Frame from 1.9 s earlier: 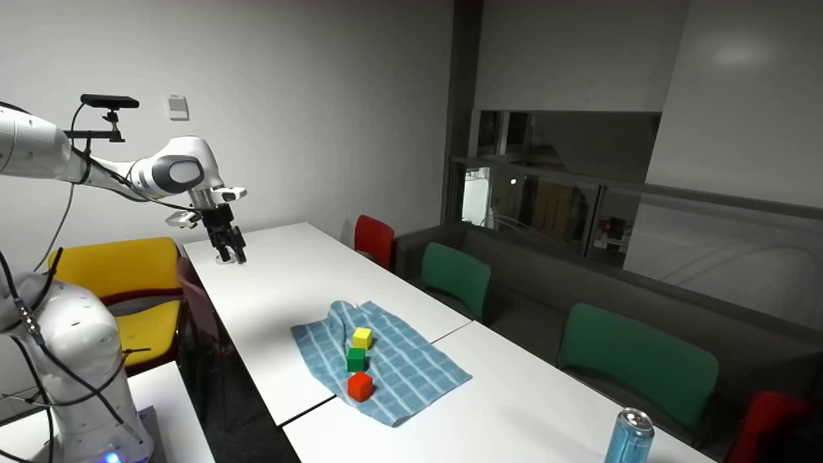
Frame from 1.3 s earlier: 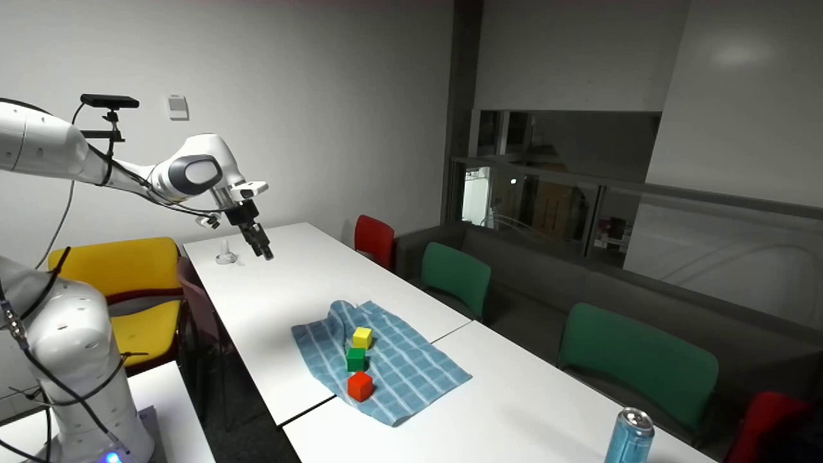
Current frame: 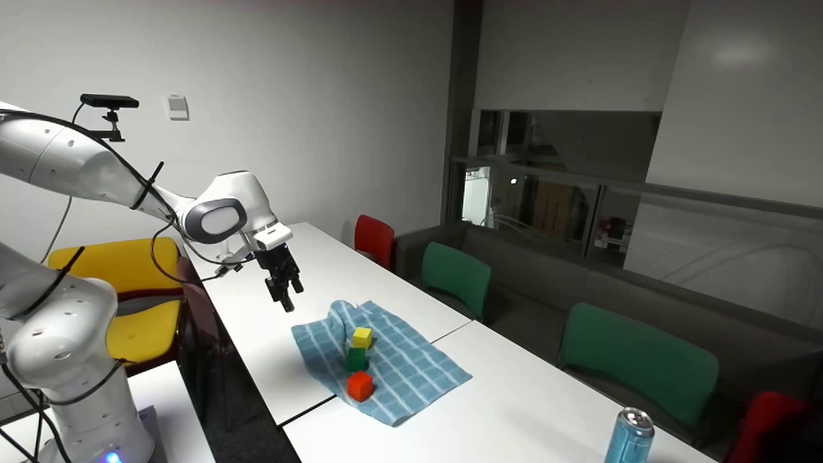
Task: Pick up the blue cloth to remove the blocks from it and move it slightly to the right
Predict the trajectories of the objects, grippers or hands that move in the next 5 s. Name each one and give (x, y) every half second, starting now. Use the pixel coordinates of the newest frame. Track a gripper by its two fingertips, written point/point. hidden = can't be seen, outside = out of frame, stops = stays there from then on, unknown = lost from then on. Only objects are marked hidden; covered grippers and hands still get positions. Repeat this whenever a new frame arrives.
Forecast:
gripper: (293, 310)/(302, 293) (294, 310)/(302, 292) (303, 341)/(308, 318) (309, 389)/(309, 357) (317, 392)/(315, 361) (317, 393)/(315, 361) (317, 393)/(315, 361) (329, 379)/(324, 349) (357, 369)/(345, 345) (373, 368)/(358, 347) (381, 392)/(369, 367)

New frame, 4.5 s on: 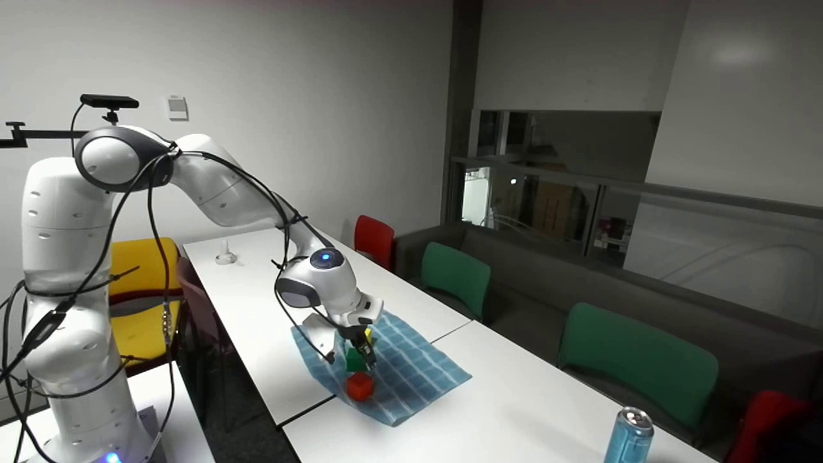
red block: (360, 387) (360, 387) (360, 387) (360, 387) (360, 387) (360, 387) (356, 386) (343, 381) (329, 377) (327, 380) (323, 381)
green block: (356, 360) (356, 360) hidden hidden hidden hidden hidden hidden (345, 366) (340, 368) (338, 369)
gripper: (372, 367)/(358, 346) (381, 390)/(369, 365) (385, 417)/(375, 388) (392, 417)/(382, 389) (394, 421)/(385, 392) (394, 418)/(389, 402) (393, 405)/(393, 403) (395, 370)/(394, 368) (390, 344)/(390, 343) (390, 332)/(390, 330) (391, 318)/(391, 316)

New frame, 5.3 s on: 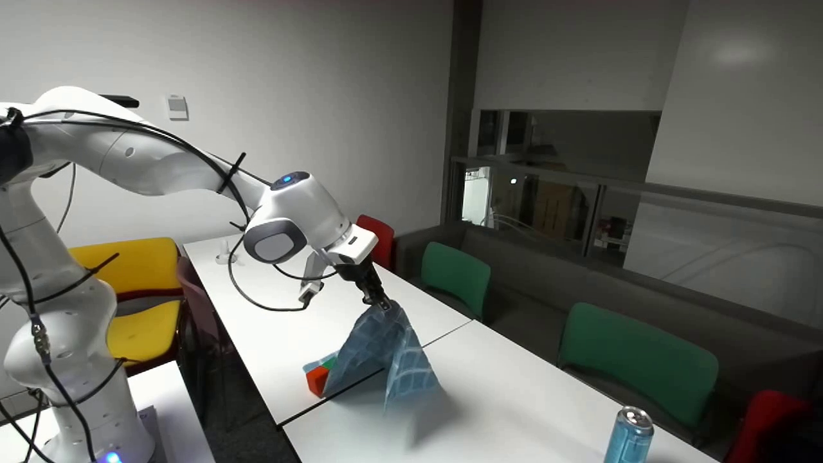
blue checked cloth: (379, 355) (377, 342) (355, 336) (347, 341) (348, 341) (346, 330) (348, 311) (352, 298) (353, 294) (354, 306) (360, 327)
red block: (319, 381) (315, 385) (314, 385) (312, 386) (313, 386) (308, 381) (299, 372) stops
green block: (334, 369) (329, 372) hidden hidden hidden hidden hidden (317, 364) stops
yellow block: hidden hidden (407, 371) (392, 382) (392, 382) (398, 381) (417, 378) (429, 377) stops
gripper: (389, 309)/(389, 307) (377, 286)/(377, 284) (348, 276)/(348, 275) (336, 275)/(336, 273) (336, 275)/(336, 274) (338, 270)/(338, 268) (345, 229)/(345, 228) (349, 206)/(349, 205) (352, 201)/(352, 200) (357, 213)/(357, 212) (365, 237)/(365, 236)

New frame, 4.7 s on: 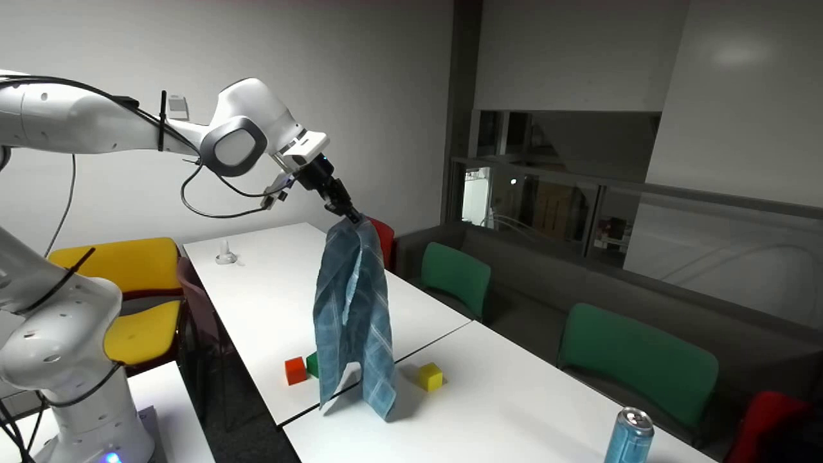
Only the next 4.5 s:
blue checked cloth: (354, 314) (366, 339) (373, 356) (372, 357) (369, 358) (363, 382) (360, 394) stops
gripper: (361, 222)/(361, 221) (371, 253)/(371, 252) (378, 283)/(378, 281) (375, 288)/(375, 286) (372, 277)/(372, 275) (360, 265)/(360, 259) (359, 270)/(359, 253) (354, 251)/(357, 228) (338, 239)/(343, 214) (337, 240)/(343, 215)

